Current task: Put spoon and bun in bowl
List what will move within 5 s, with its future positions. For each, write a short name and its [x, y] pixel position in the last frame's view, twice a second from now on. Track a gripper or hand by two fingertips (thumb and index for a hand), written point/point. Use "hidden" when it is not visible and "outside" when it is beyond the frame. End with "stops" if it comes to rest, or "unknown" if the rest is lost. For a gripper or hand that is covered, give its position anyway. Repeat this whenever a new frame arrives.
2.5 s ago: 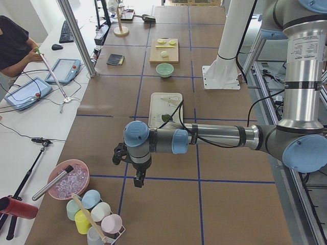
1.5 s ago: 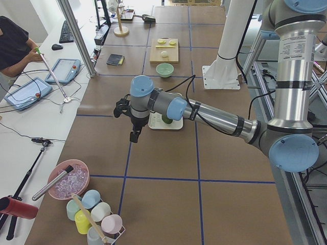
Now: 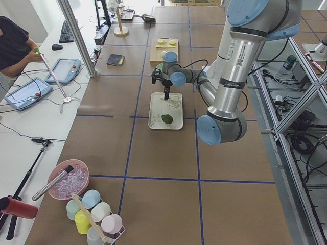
white spoon: [169, 99] [169, 99] [169, 99] [169, 99] [166, 97] [163, 94] [160, 92] [159, 83] [158, 75] [158, 71] [160, 71]
left gripper: [166, 100]/[167, 99] [169, 102]/[170, 100] [169, 103]/[170, 102] [169, 104]/[169, 103] [165, 101]/[165, 99] [161, 97]/[161, 96] [157, 94]/[158, 93] [156, 85]/[157, 84] [156, 76]/[157, 75] [157, 71]/[158, 70] [158, 71]/[159, 70]

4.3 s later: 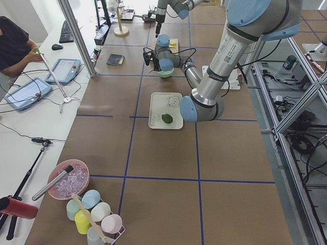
left gripper: [156, 71]/[156, 70] [159, 71]/[159, 70] [156, 71]/[158, 70] [153, 71]/[156, 70] [151, 72]/[153, 71] [148, 73]/[151, 72] [142, 78]/[144, 77] [132, 88]/[134, 86] [126, 98]/[128, 96] [123, 109]/[124, 106] [120, 123]/[119, 120]
right gripper: [156, 38]/[157, 36] [161, 43]/[161, 41] [163, 45]/[163, 44] [164, 47]/[165, 45] [164, 48]/[165, 47] [163, 49]/[164, 48] [161, 51]/[162, 49] [159, 54]/[160, 52] [159, 58]/[160, 56] [159, 61]/[160, 59] [156, 56]/[156, 54]
human hand on the right: [35, 48]/[39, 49] [35, 48]/[39, 49] [35, 48]/[39, 49] [35, 48]/[39, 49] [35, 48]/[39, 49] [35, 48]/[39, 49] [34, 48]/[38, 49] [32, 47]/[36, 48] [32, 45]/[35, 45] [32, 42]/[36, 40] [33, 42]/[36, 41]

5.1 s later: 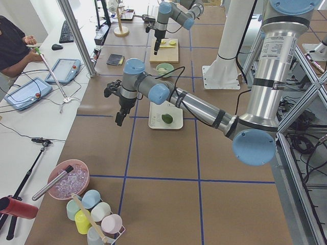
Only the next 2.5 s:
left gripper: [119, 126]/[118, 123] [123, 144]/[122, 141] [126, 162]/[127, 159] [130, 180]/[131, 177] [134, 183]/[135, 181] [138, 186]/[139, 184]
human hand on the right: [33, 42]/[36, 41] [34, 44]/[37, 44] [34, 46]/[38, 46] [35, 48]/[39, 49] stops

